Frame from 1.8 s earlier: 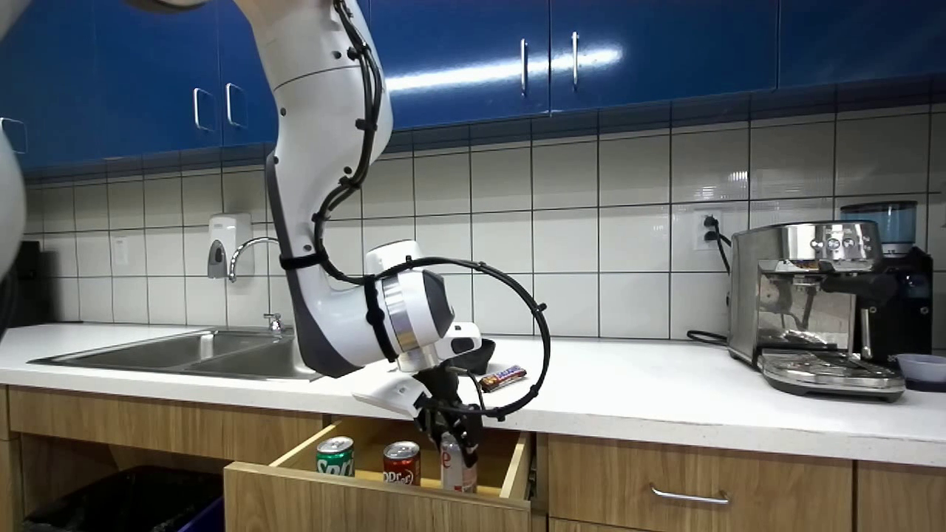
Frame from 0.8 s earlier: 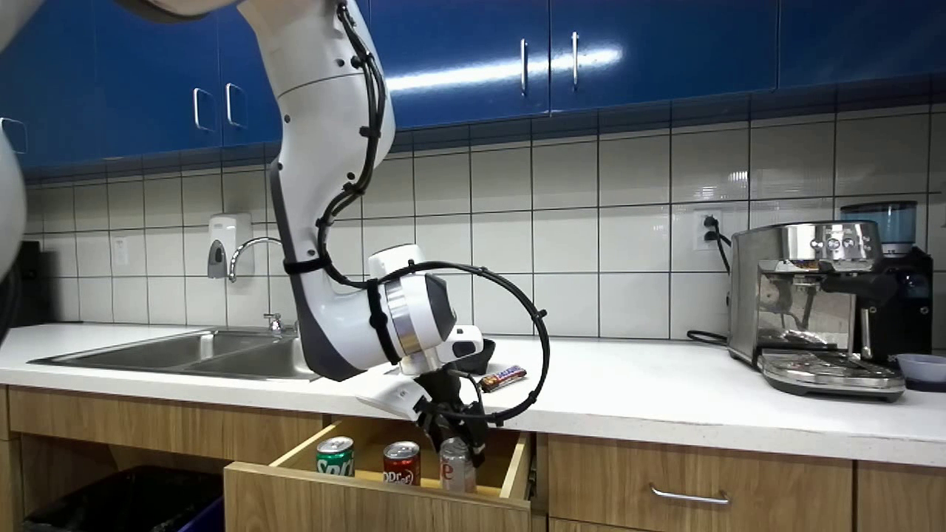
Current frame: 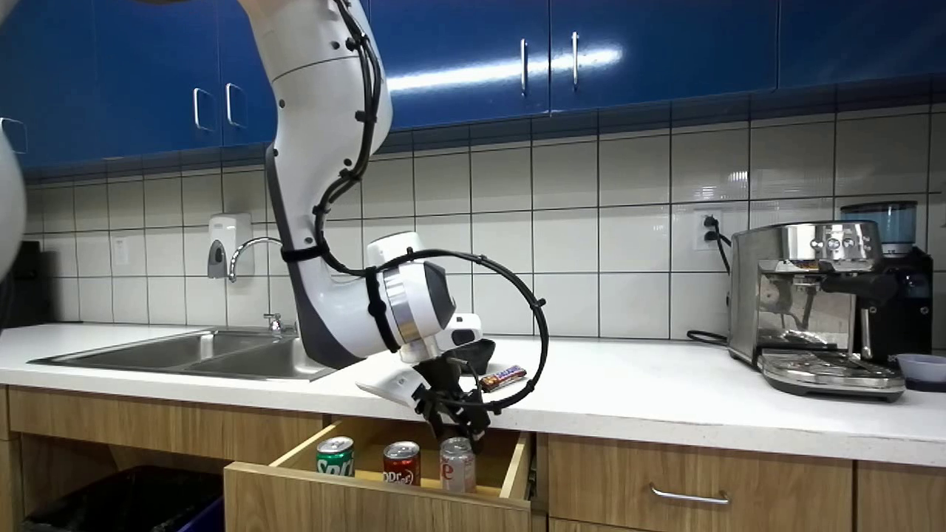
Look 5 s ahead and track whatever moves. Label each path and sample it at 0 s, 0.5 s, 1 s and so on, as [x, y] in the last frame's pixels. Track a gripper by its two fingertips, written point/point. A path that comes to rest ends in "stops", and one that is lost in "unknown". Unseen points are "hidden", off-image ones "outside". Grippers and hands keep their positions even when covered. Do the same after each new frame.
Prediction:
gripper: [477, 450]/[439, 438] [469, 439]/[431, 425] [459, 429]/[420, 413] [460, 418]/[416, 406] [473, 398]/[423, 393] [468, 393]/[413, 389] [455, 394]/[399, 387] [455, 394]/[397, 387] [455, 394]/[397, 387] [448, 401]/[391, 393] [429, 419]/[369, 410]

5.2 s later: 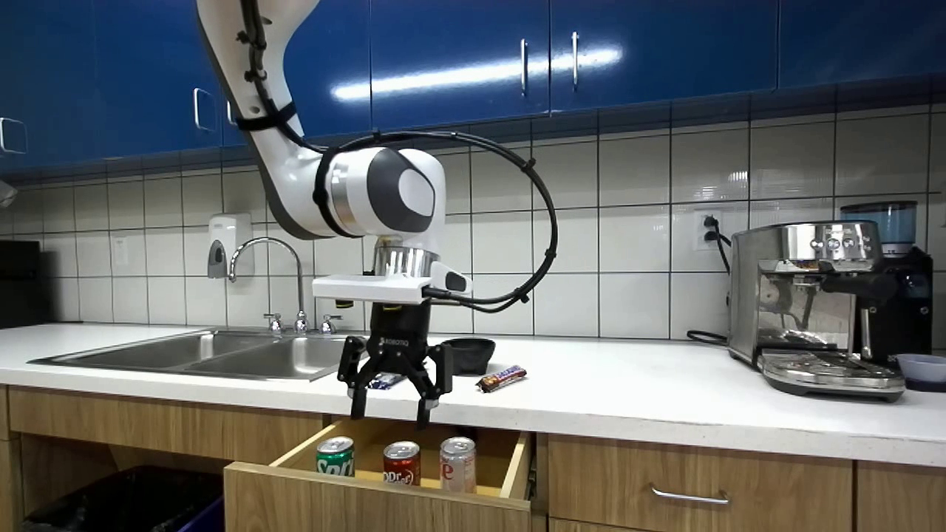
red Coca-Cola can: [402, 476] [402, 476] [402, 476] [402, 476] [402, 476] [402, 476] [404, 474] [407, 471] [411, 467] [415, 463] [419, 460]
green Sprite can: [336, 471] [336, 471] [336, 471] [336, 471] [336, 471] [336, 471] [338, 470] [343, 467] [348, 463] [354, 459] [359, 455]
gripper: [421, 430]/[359, 421] [399, 457]/[333, 447] [384, 474]/[316, 464] [386, 485]/[315, 477] [389, 500]/[319, 493] [391, 514]/[323, 509] [396, 516]/[328, 511] [403, 505]/[338, 503] [410, 495]/[347, 491] [418, 481]/[359, 477] [425, 474]/[368, 469]

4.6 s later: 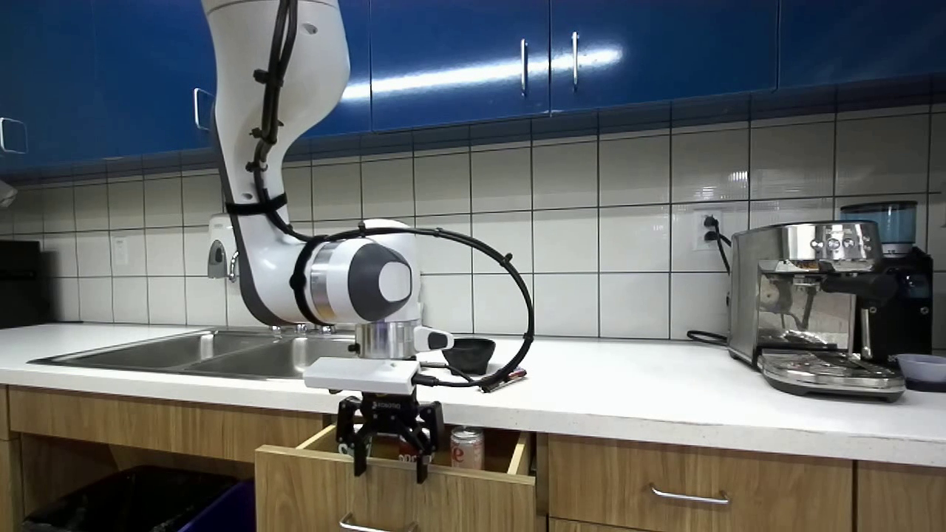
green Sprite can: [355, 458] [361, 454] [367, 451] stops
wooden drawer: [405, 483] [409, 481] [412, 479] [415, 477] [417, 476] stops
gripper: [420, 479]/[361, 475] [426, 472]/[370, 467] [432, 468]/[378, 463] [438, 465]/[384, 461] [443, 463]/[390, 459] [448, 458]/[396, 454] [454, 453]/[404, 450] [457, 452]/[406, 449] [457, 453]/[407, 449] [450, 452]/[398, 448] [420, 455]/[365, 451]

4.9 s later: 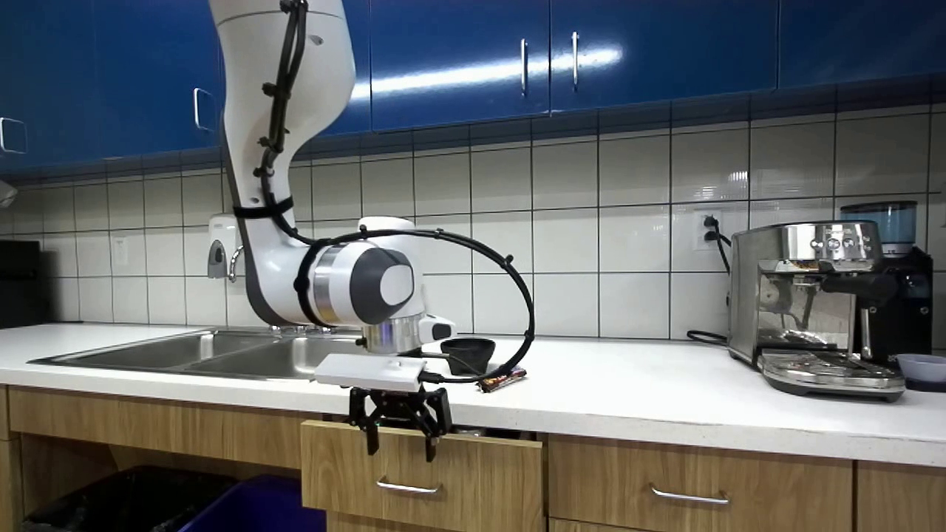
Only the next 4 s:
gripper: [428, 457]/[374, 453] [404, 440]/[349, 434] [408, 407]/[353, 402] [415, 378]/[360, 374] [421, 364]/[364, 361] stops

